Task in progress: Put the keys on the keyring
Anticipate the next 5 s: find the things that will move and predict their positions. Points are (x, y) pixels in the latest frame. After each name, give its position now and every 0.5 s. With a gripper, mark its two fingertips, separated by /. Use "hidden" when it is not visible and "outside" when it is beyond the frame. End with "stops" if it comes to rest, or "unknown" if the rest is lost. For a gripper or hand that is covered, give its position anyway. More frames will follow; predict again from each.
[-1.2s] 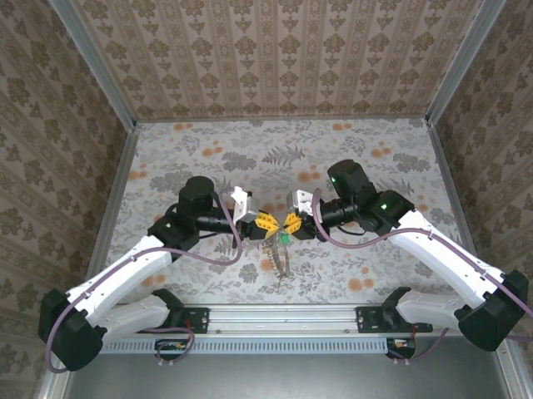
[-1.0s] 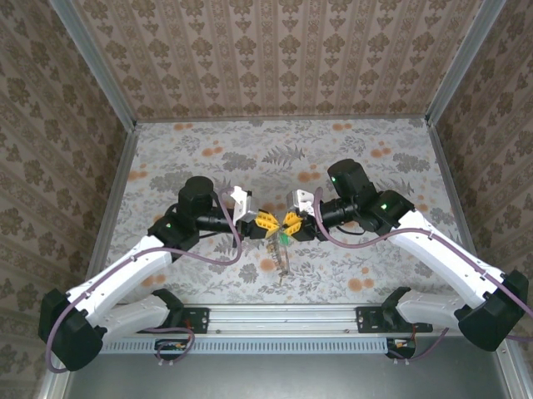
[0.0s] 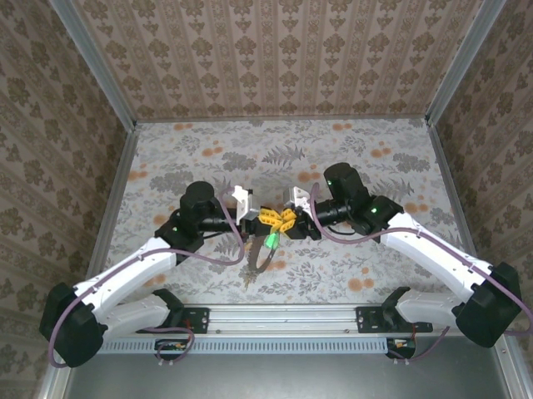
metal keyring with tagged keys: (262, 252) (284, 246) (278, 248) (280, 237) (285, 246) (276, 245) (287, 246) (305, 236) (274, 228) (253, 221) (274, 220)
robot's left gripper: (282, 223)/(282, 223) (282, 220)/(282, 220) (281, 219)/(281, 219) (280, 216)/(280, 216) (280, 217)/(280, 217) (278, 221)/(278, 221) (277, 218)/(279, 225) (244, 191)/(255, 207) (174, 190)/(202, 191) (169, 195)/(196, 192) (173, 200)/(198, 196)
robot's right gripper: (277, 231)/(276, 225) (285, 229)/(285, 217) (288, 232)/(288, 221) (280, 230)/(280, 220) (285, 230)/(285, 229) (292, 224)/(292, 223) (297, 222)/(297, 221) (298, 212)/(298, 211) (248, 207)/(248, 206) (264, 197)/(264, 196) (322, 198)/(322, 197)

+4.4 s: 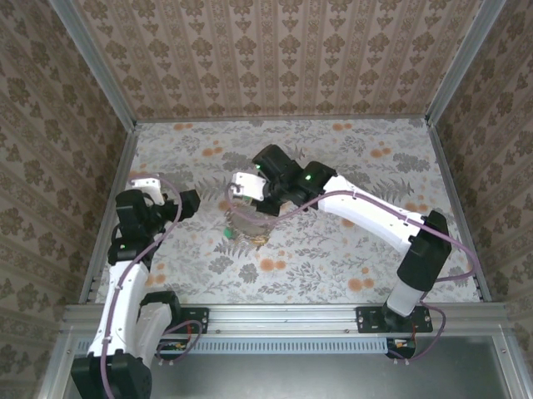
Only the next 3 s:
metal keyring with tagged keys: (249, 221) (270, 220) (291, 219) (312, 219) stops
robot's left gripper: (167, 195)/(194, 191) (172, 198)/(198, 195) (164, 201)/(193, 196) (152, 210)/(183, 207) (163, 198)/(193, 201) (166, 191)/(194, 193) (162, 188)/(191, 188)
robot's right gripper: (253, 199)/(253, 198) (313, 197)/(313, 196) (345, 211)/(348, 205) (366, 191)/(377, 184) (359, 198)/(389, 193) (354, 190)/(382, 189) (359, 184)/(387, 185)

